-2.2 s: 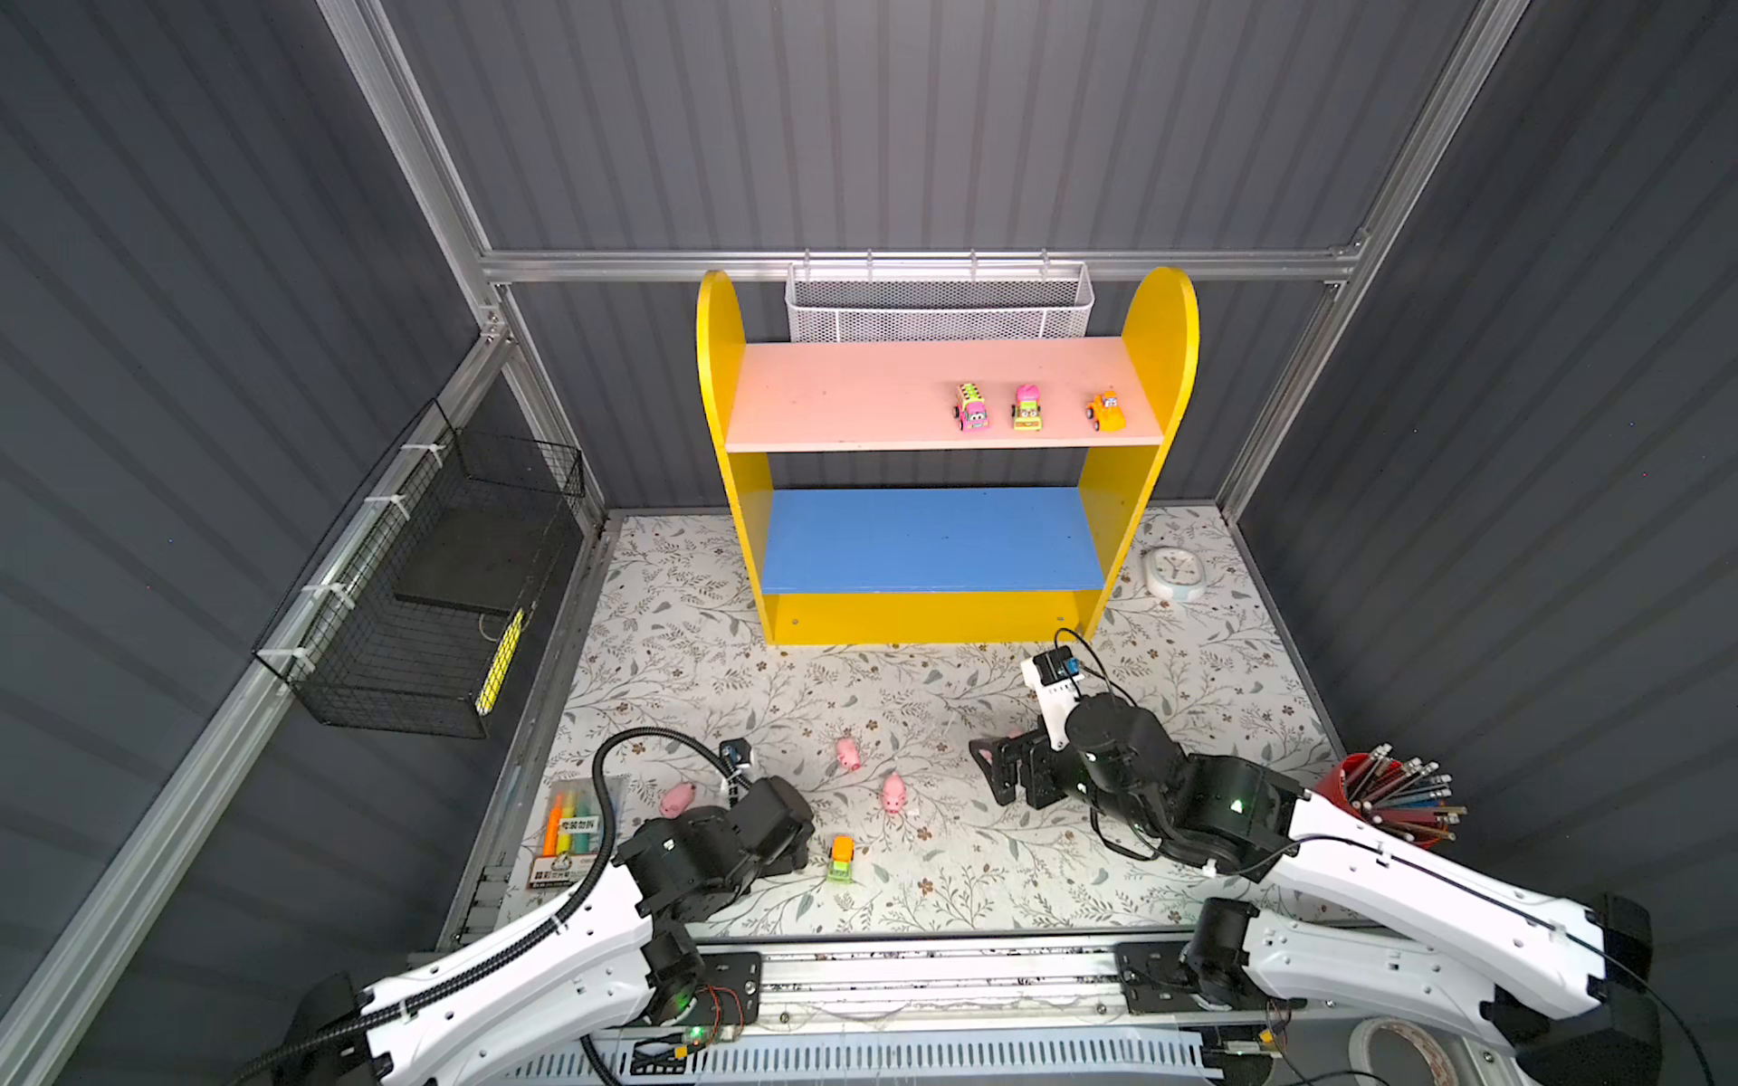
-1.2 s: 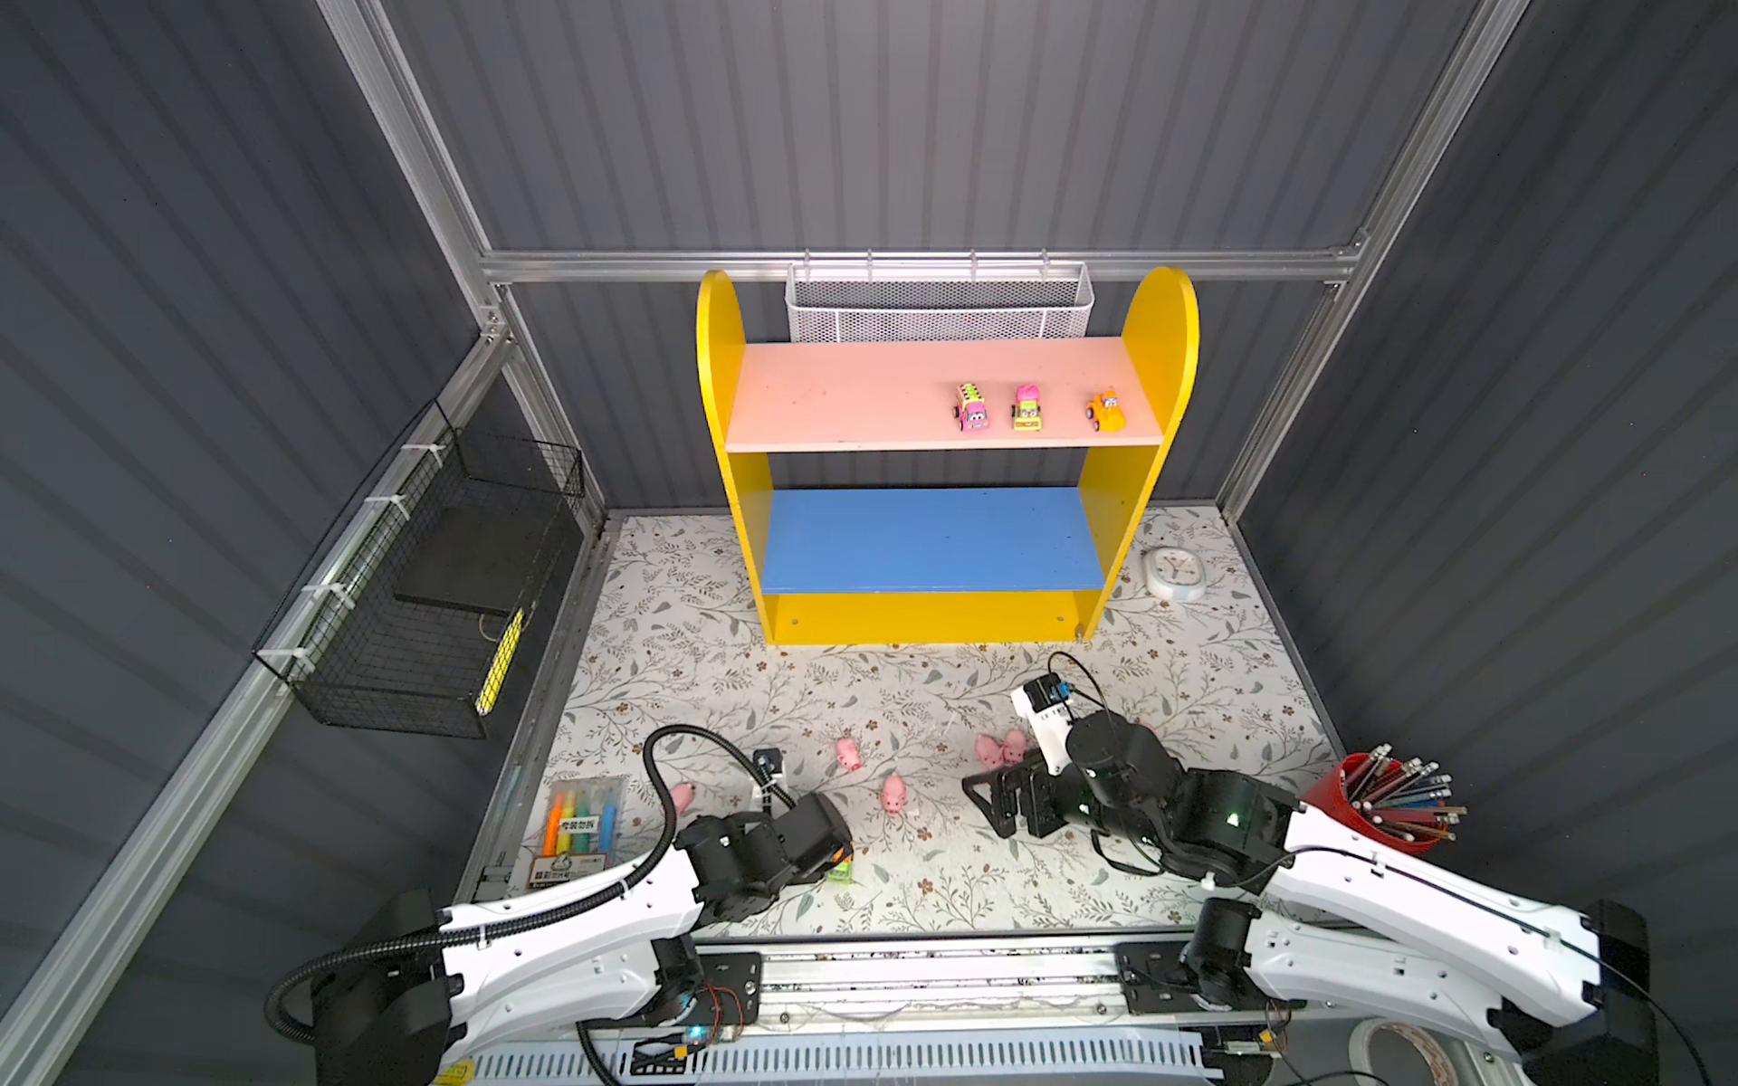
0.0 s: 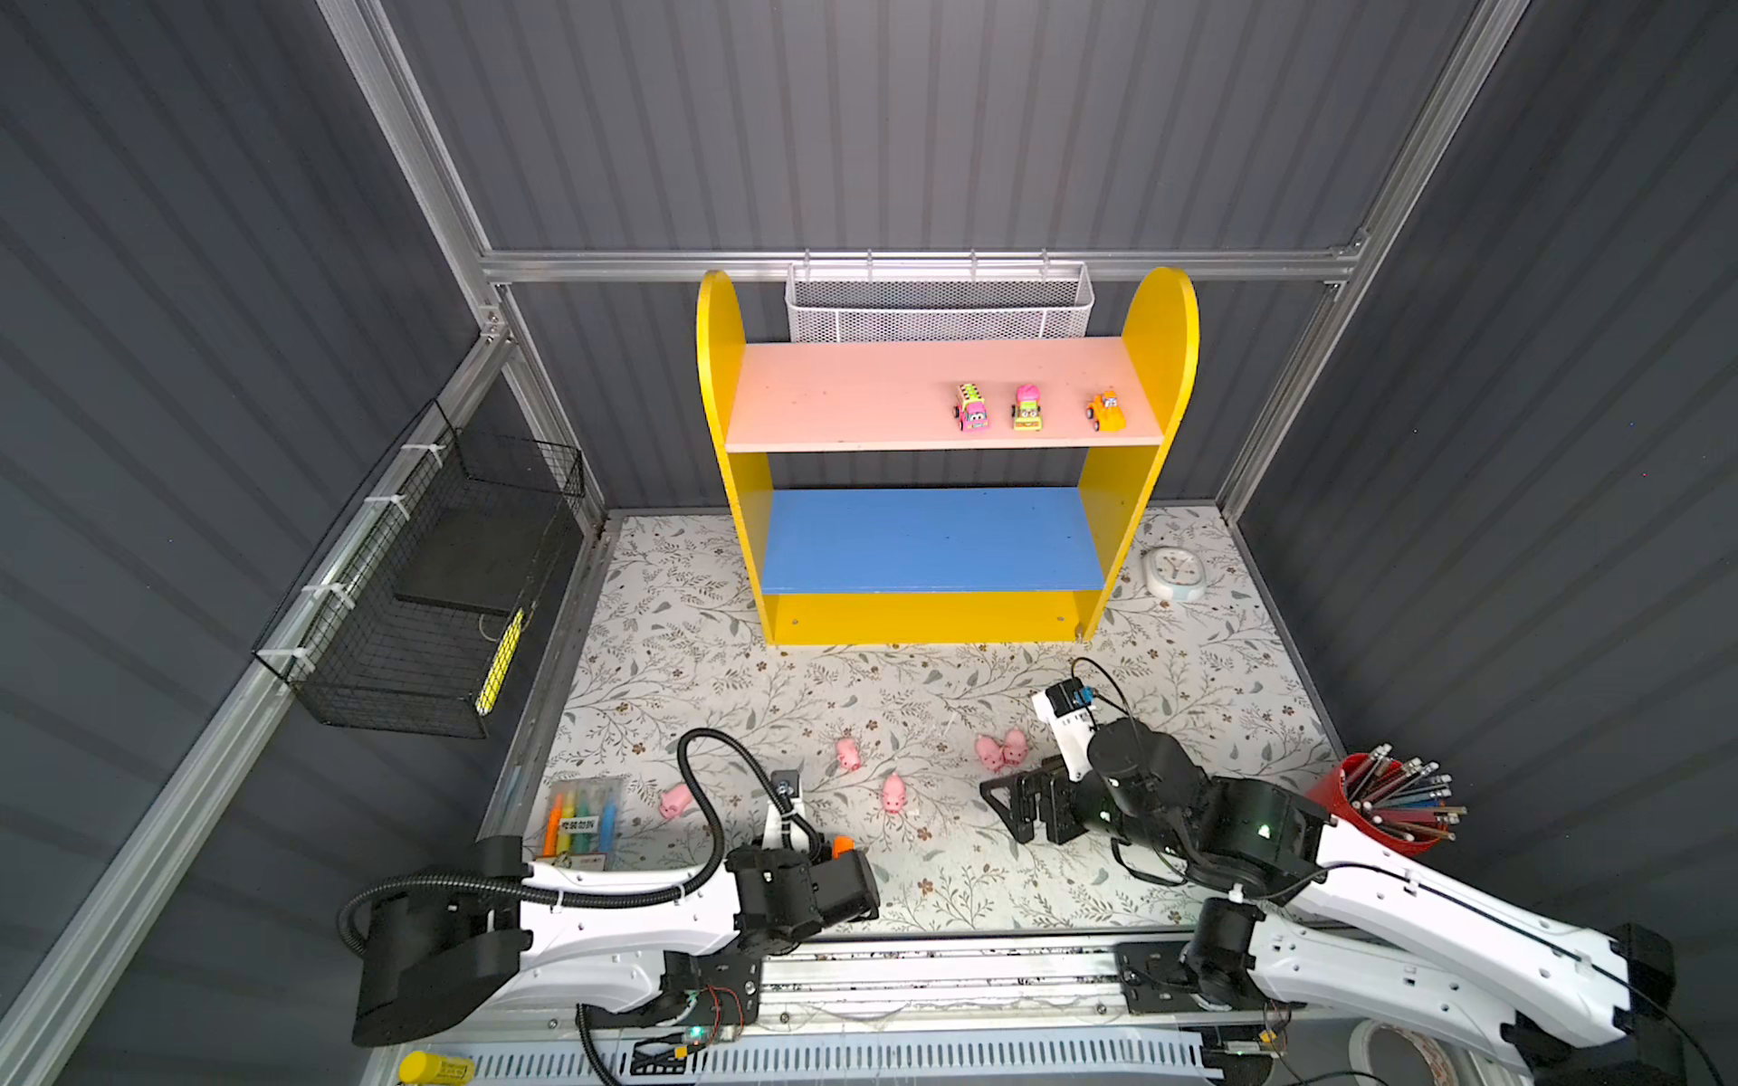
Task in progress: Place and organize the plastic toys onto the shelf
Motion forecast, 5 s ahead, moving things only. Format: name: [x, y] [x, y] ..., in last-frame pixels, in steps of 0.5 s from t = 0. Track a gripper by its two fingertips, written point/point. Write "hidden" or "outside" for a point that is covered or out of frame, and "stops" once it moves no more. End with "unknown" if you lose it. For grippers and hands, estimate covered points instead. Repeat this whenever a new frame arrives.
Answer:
robot's left gripper: [780, 836]/[810, 836] [779, 835]/[816, 833] [784, 837]/[814, 836] [785, 837]/[805, 836] [813, 788]/[835, 788] [843, 645]/[867, 648] [864, 507]/[889, 512] [839, 397]/[865, 399] [784, 384]/[807, 383] [796, 395]/[818, 394] [797, 399]/[819, 398]
robot's right gripper: [982, 789]/[1040, 766] [988, 792]/[1047, 769] [998, 791]/[1059, 770] [1000, 789]/[1061, 767] [1000, 783]/[1061, 761] [1004, 771]/[1065, 748] [1012, 764]/[1073, 739] [1012, 745]/[1073, 718] [1007, 743]/[1069, 717] [999, 747]/[1061, 722] [998, 753]/[1060, 730]

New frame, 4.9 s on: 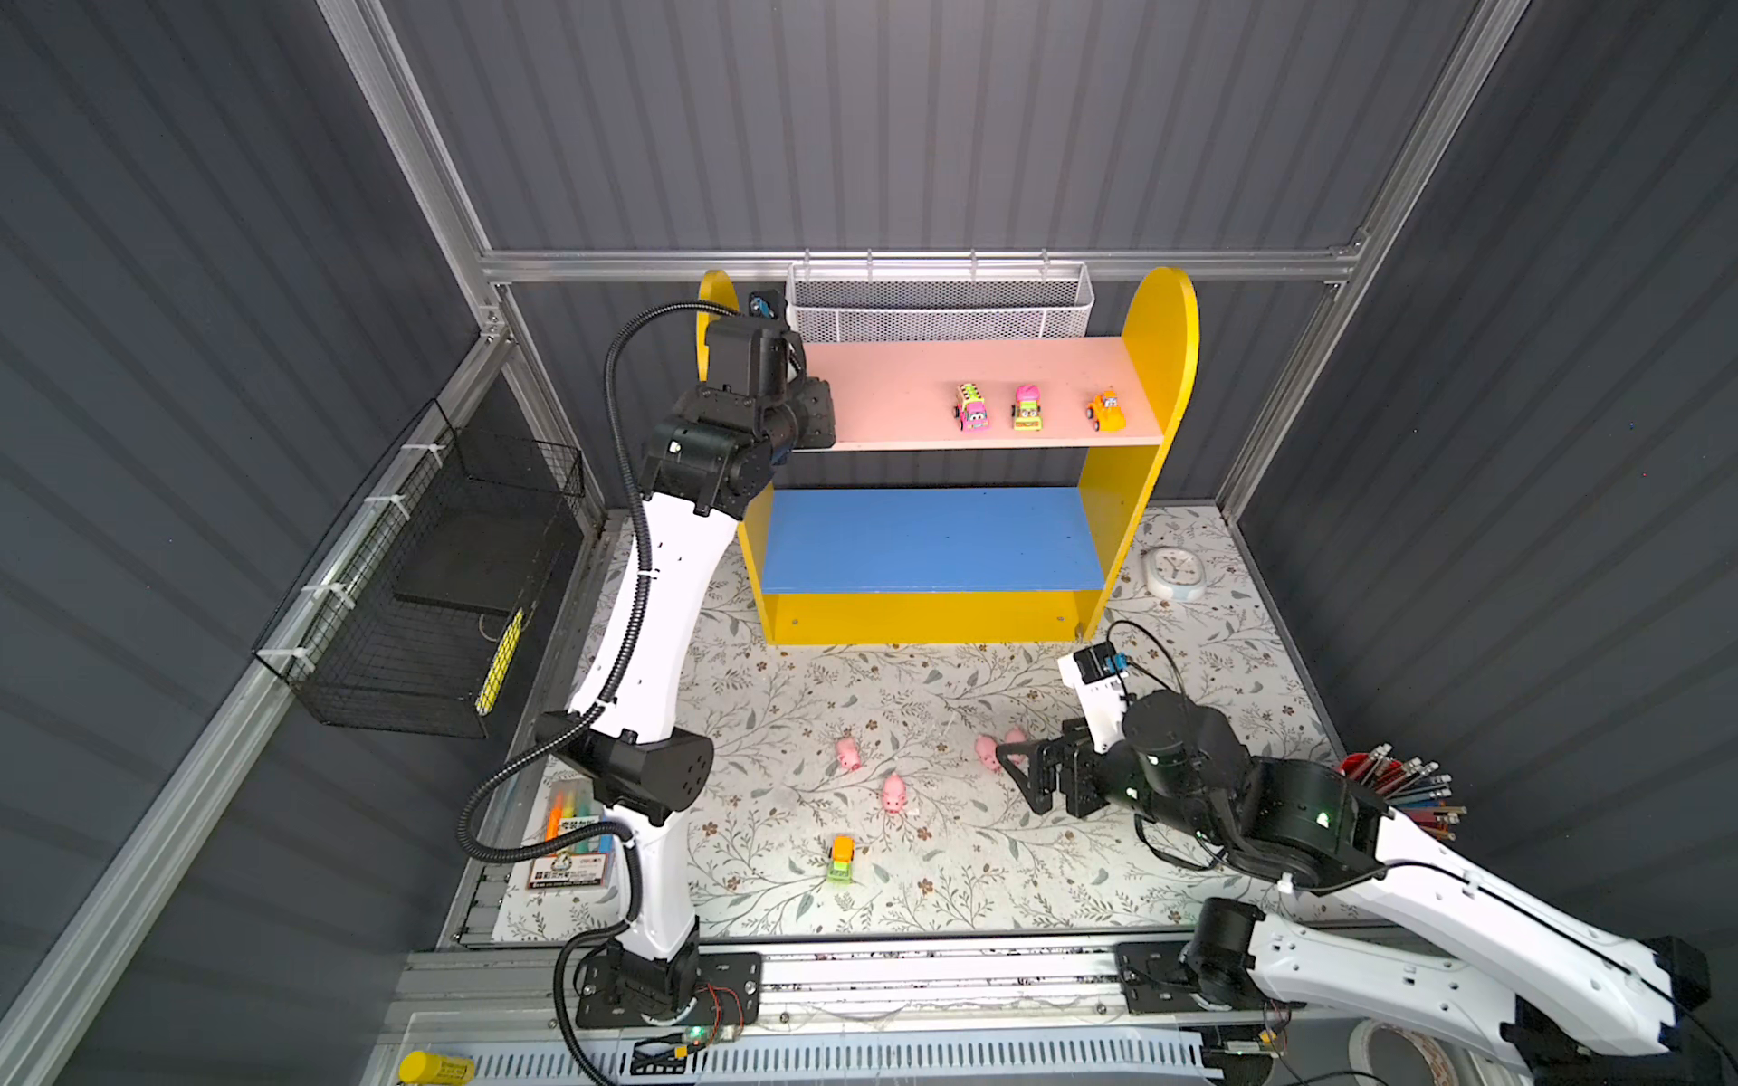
robot's left gripper: [796, 397]/[819, 396] [799, 405]/[820, 404] [796, 405]/[822, 404] [791, 406]/[830, 403] [781, 395]/[844, 392] [785, 384]/[857, 382] [805, 472]/[881, 478] [782, 635]/[857, 641] [801, 764]/[870, 772] [825, 860]/[894, 872] [802, 870]/[864, 869]
robot's right gripper: [998, 752]/[1060, 728] [998, 754]/[1060, 731] [998, 754]/[1060, 730] [1002, 748]/[1065, 726] [1008, 749]/[1071, 727] [1015, 750]/[1079, 729] [1026, 752]/[1088, 730] [1035, 757]/[1098, 736] [1047, 761]/[1114, 742] stops

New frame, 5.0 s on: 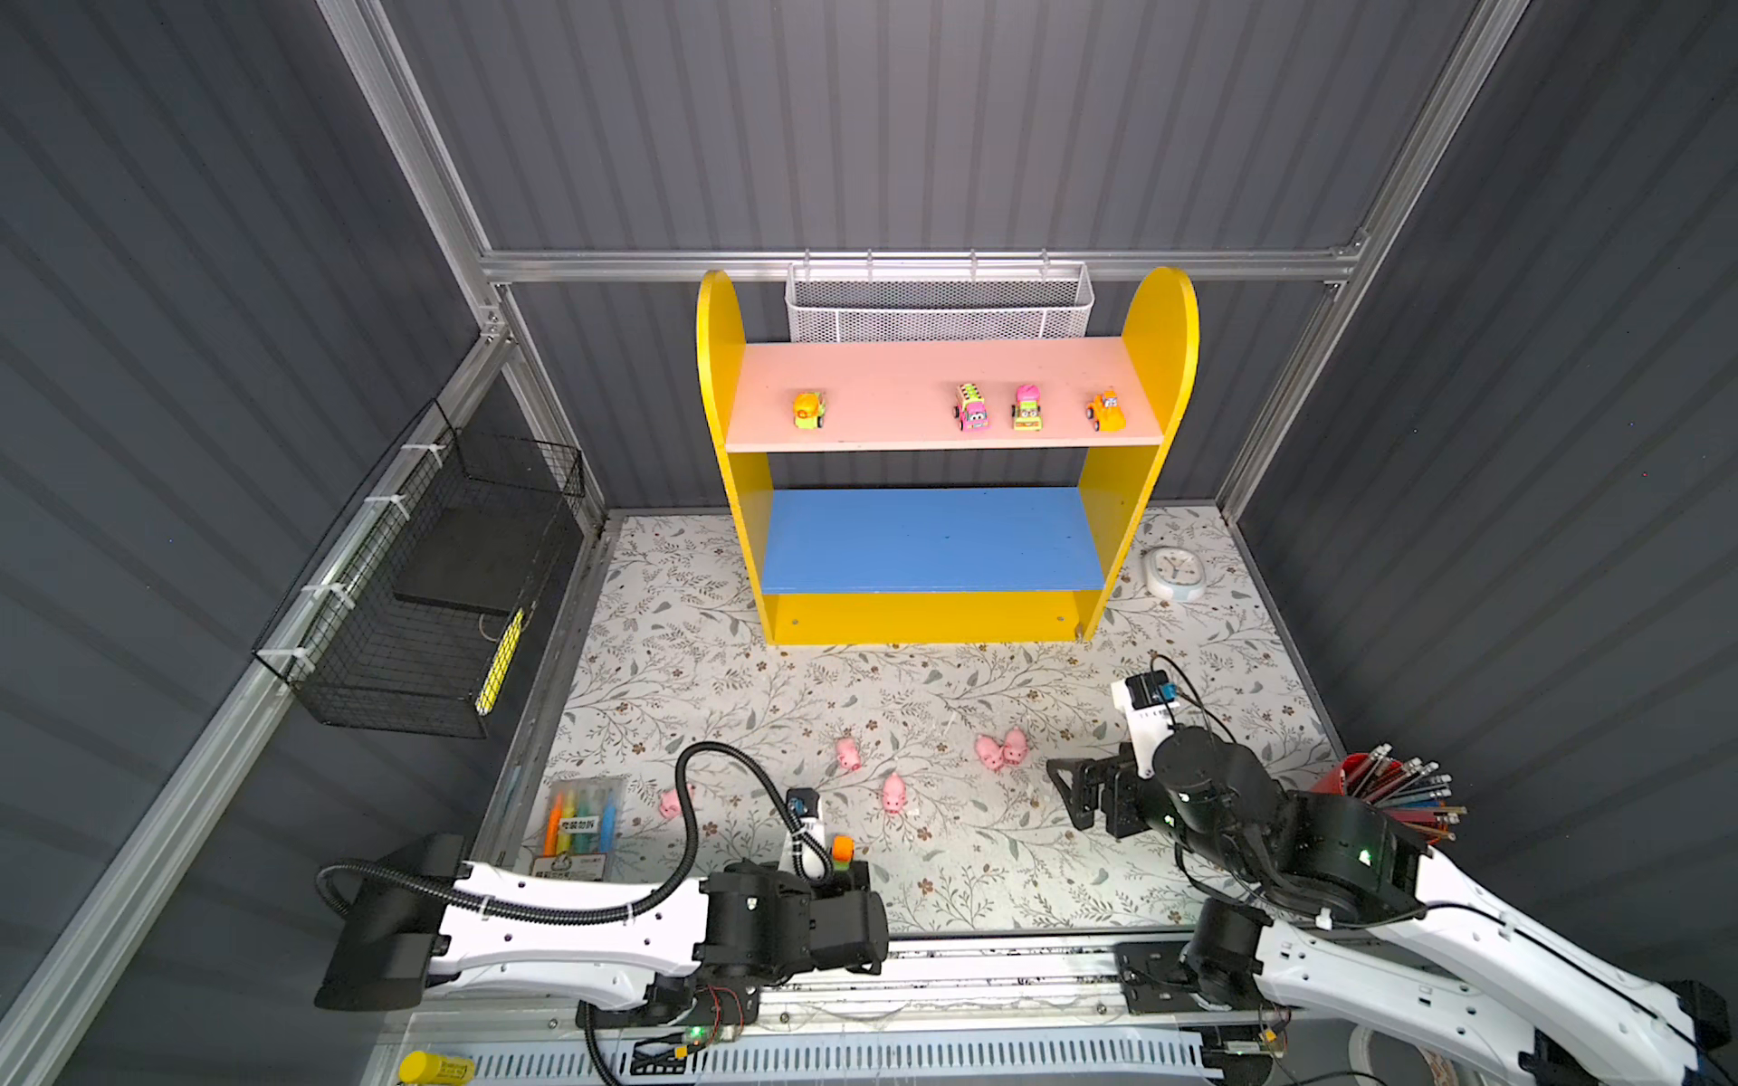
robot's left gripper: [802, 870]/[864, 869] [817, 866]/[862, 864] [821, 864]/[864, 864] [826, 857]/[860, 857] [835, 845]/[858, 846] [816, 845]/[856, 848] [827, 852]/[855, 855] [826, 849]/[856, 852] [833, 850]/[852, 851] [853, 770]/[874, 772] [869, 607]/[891, 610]

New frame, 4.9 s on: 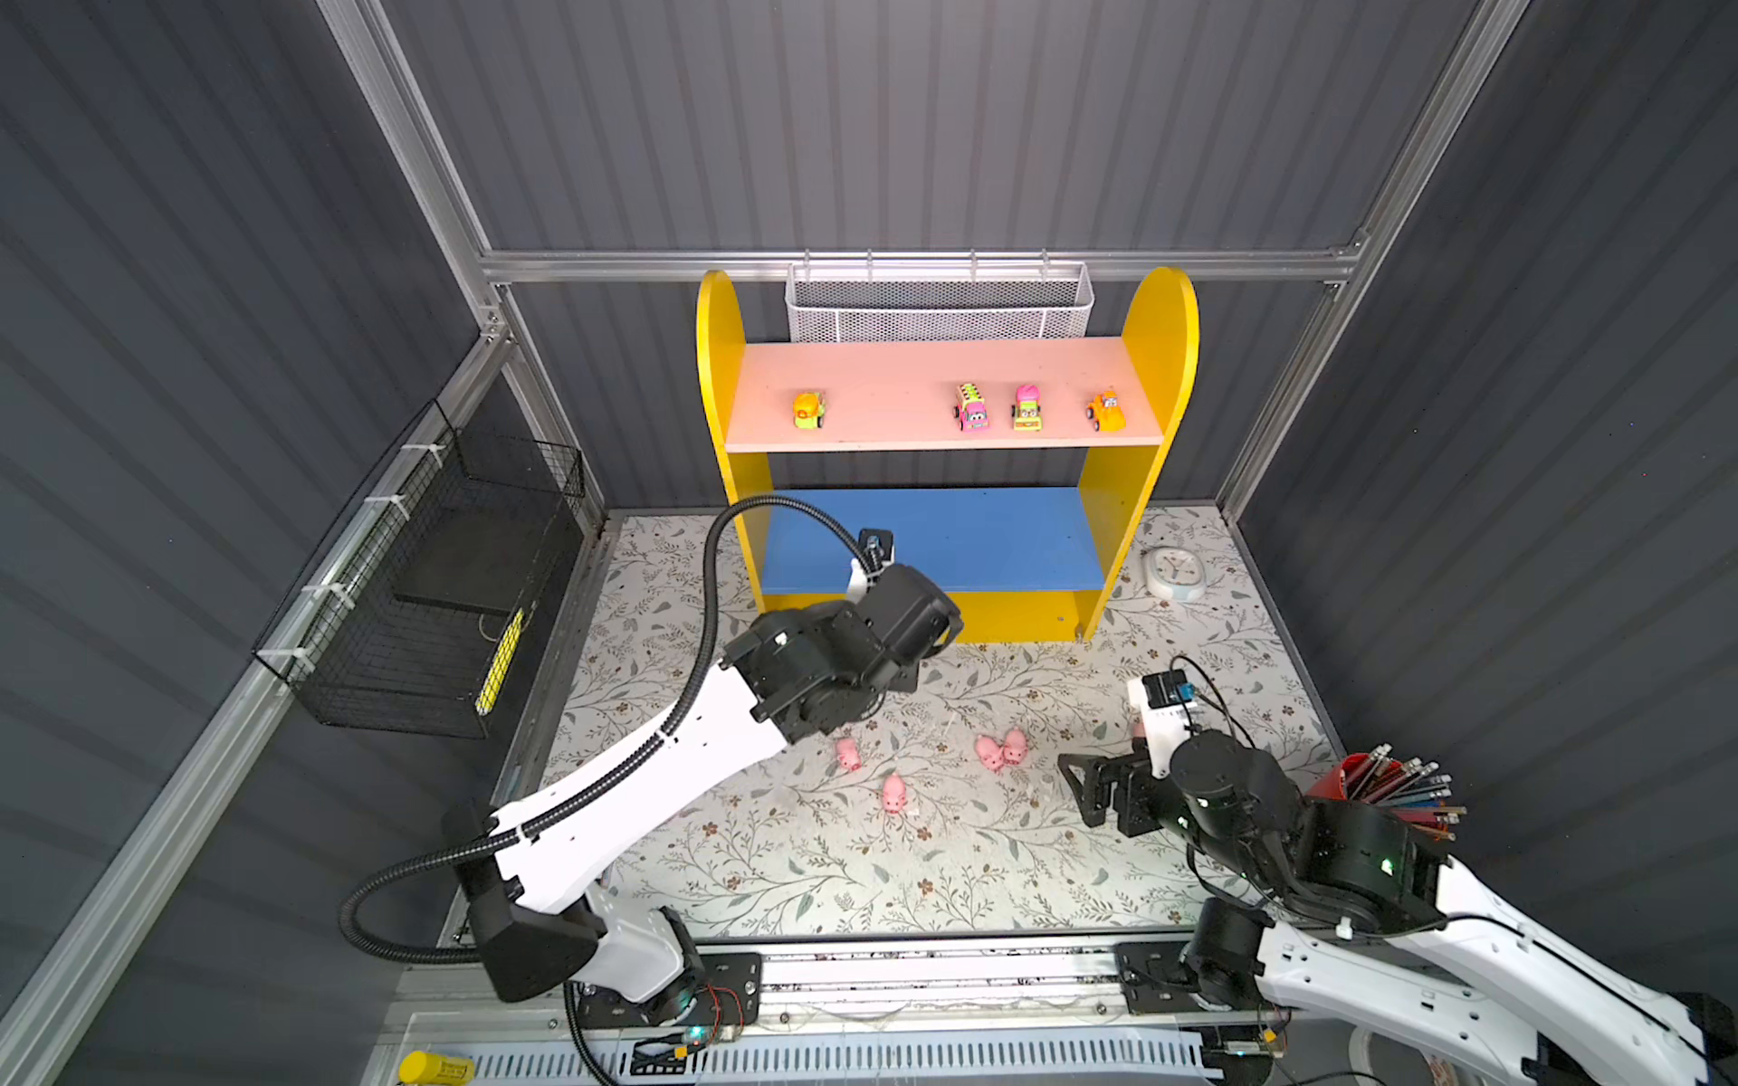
robot's left gripper: [865, 630]/[887, 632] [886, 488]/[909, 491] [874, 443]/[898, 446] [893, 403]/[916, 407] [867, 389]/[889, 392] [871, 398]/[892, 400] [870, 393]/[891, 395] [872, 394]/[896, 397] [873, 397]/[904, 400] [872, 396]/[912, 400] [870, 377]/[920, 384]

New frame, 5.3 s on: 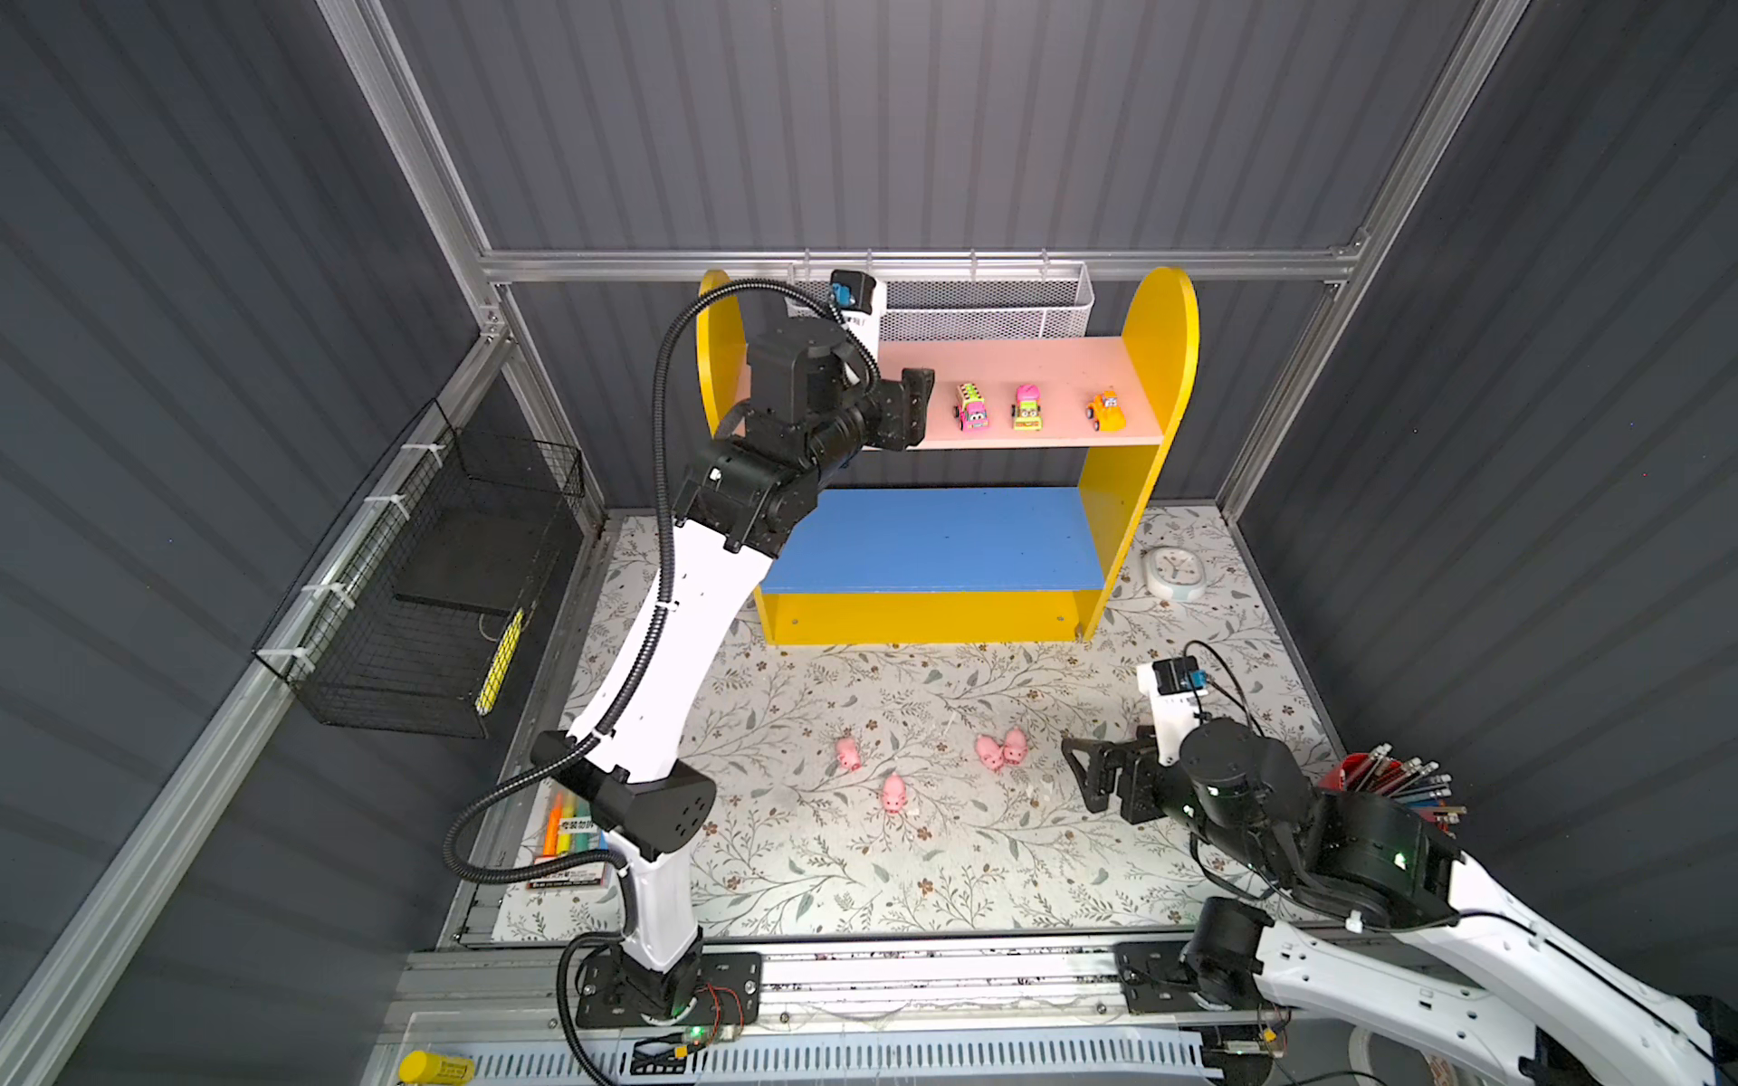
robot's left gripper: [868, 366]/[927, 374] [887, 440]/[951, 457] [797, 593]/[858, 603] [786, 743]/[847, 748] [835, 734]/[897, 744] [909, 715]/[967, 733] [910, 707]/[969, 727] [889, 721]/[948, 741] [871, 725]/[932, 745] [857, 732]/[919, 753] [842, 732]/[905, 753]
robot's right gripper: [1063, 744]/[1133, 732] [1072, 747]/[1143, 735] [1052, 753]/[1123, 741] [1030, 776]/[1095, 767] [1084, 753]/[1149, 769] [1114, 729]/[1171, 757] [1116, 722]/[1172, 753] [1110, 721]/[1161, 750] [1113, 728]/[1148, 749] stops

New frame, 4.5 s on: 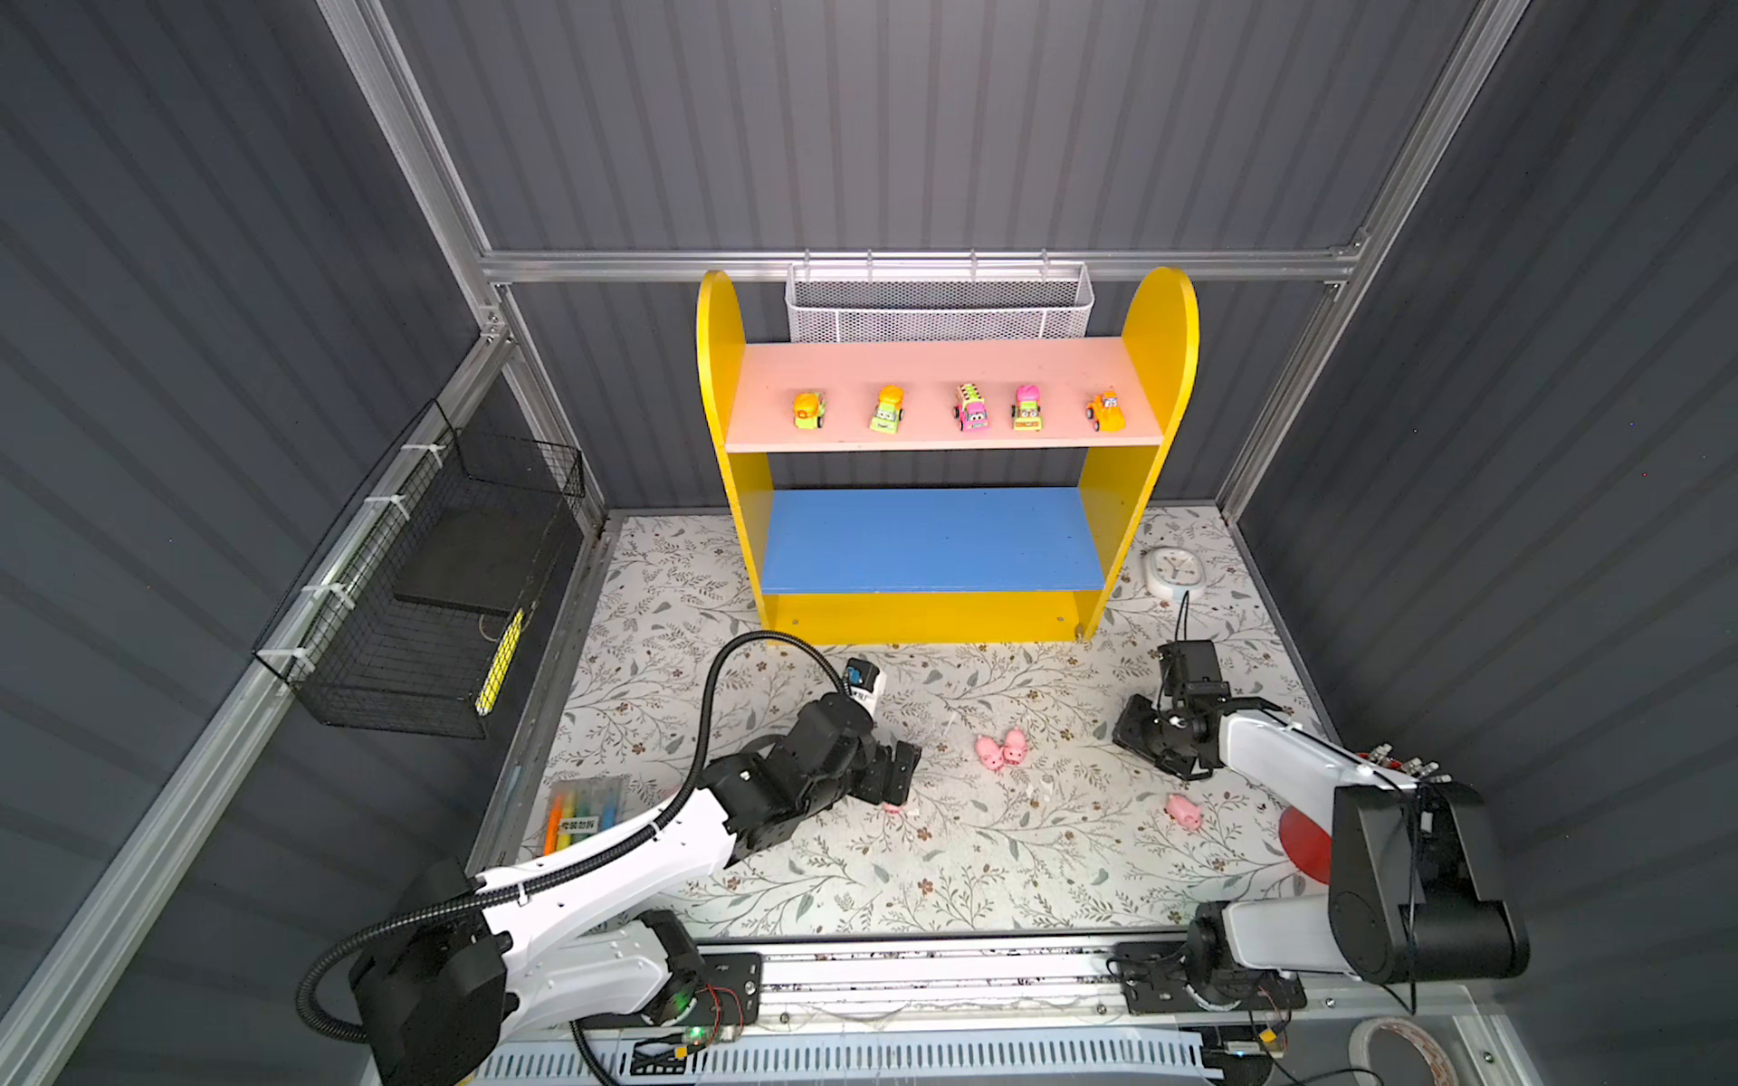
robot's left gripper: [858, 732]/[919, 753] [843, 732]/[906, 753] [795, 742]/[865, 758] [767, 754]/[841, 764] [790, 738]/[863, 750] [817, 709]/[890, 724] [857, 679]/[928, 702] [864, 669]/[935, 696] stops
robot's right gripper: [1113, 733]/[1140, 748] [1111, 726]/[1141, 742] [1111, 732]/[1133, 742] [1099, 729]/[1118, 736] [1074, 668]/[1095, 671] [1063, 611]/[1083, 611] [1058, 590]/[1078, 589] [1067, 572]/[1087, 571] [1059, 568]/[1081, 566] [1055, 569]/[1082, 567] [1039, 569]/[1083, 567]

